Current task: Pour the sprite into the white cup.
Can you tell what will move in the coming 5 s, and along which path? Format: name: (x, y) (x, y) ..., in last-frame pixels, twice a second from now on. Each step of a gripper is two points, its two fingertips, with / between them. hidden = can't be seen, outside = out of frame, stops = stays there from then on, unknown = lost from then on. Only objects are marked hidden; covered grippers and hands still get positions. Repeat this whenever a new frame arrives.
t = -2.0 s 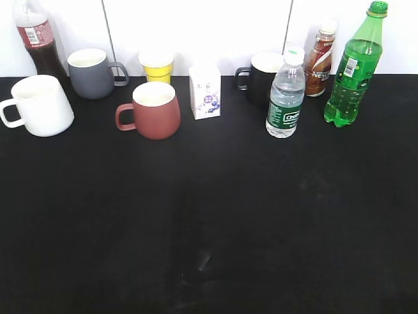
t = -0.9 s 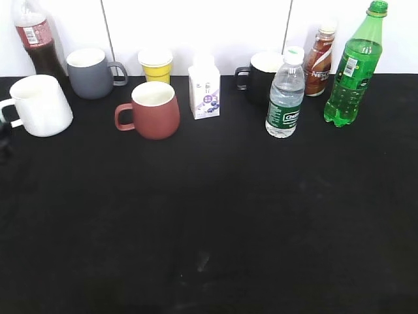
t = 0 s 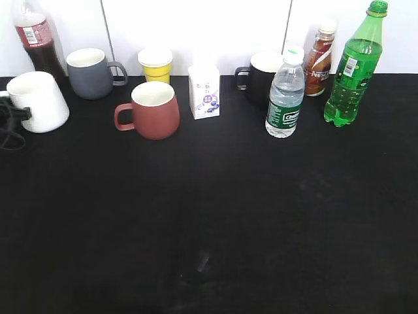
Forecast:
white mug: (36, 101) (75, 98) (105, 96) (110, 99) (114, 102) (115, 104) (119, 105) (132, 109) (121, 107) (125, 114) (126, 113)
green sprite bottle: (355, 69) (355, 69) (355, 69) (356, 68) (357, 68) (369, 32) (336, 0) (209, 18) (191, 37) stops
robot's left gripper: (5, 101)/(11, 101) outside (83, 71)/(86, 72) (88, 73)/(91, 75) (88, 73)/(91, 75) (88, 74)/(91, 75) (94, 73)/(97, 75) (114, 76)/(117, 78) (99, 78)/(102, 80) (104, 82)/(107, 84) (105, 79)/(108, 81)
robot's right gripper: outside outside outside (350, 98)/(386, 99) (332, 91)/(364, 91) (326, 90)/(346, 89) outside (216, 54)/(228, 27) (224, 40)/(230, 12) (229, 28)/outside (233, 26)/outside

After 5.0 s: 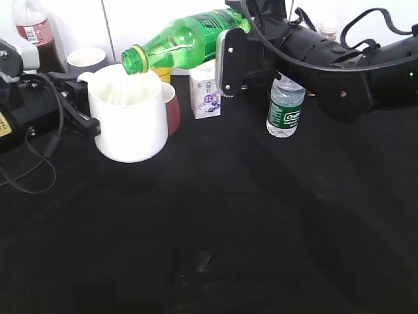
white mug: (126, 113) (126, 113) (126, 114) (126, 114) (124, 109) (51, 82) (48, 92) (66, 105) stops
green sprite bottle: (192, 39) (192, 37) (192, 34) (193, 31) hidden (265, 0) (285, 0) (317, 15) (348, 37) (374, 58) (363, 68)
robot's left gripper: (105, 79)/(108, 81) (105, 79)/(108, 81) (106, 80)/(109, 81) (106, 81)/(108, 82) (105, 70)/(108, 71) outside (21, 93)/(23, 93) (36, 103)/(49, 103) outside/(15, 85) (2, 62)/(23, 64) (4, 68)/(25, 69)
robot's right gripper: (233, 26)/outside (233, 20)/outside (233, 18)/outside (236, 16)/outside (232, 15)/outside (230, 18)/(253, 10) outside outside outside (346, 84)/(366, 85) (333, 96)/(364, 96)

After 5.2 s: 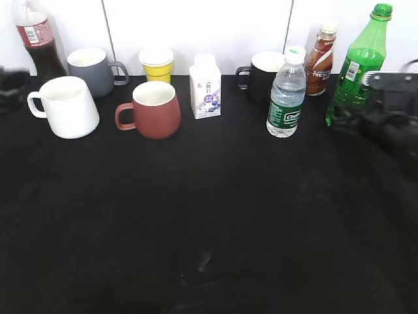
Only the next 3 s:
robot's left gripper: (3, 77)/(25, 79) outside outside stops
robot's right gripper: (344, 111)/(378, 111) (396, 170)/outside outside stops

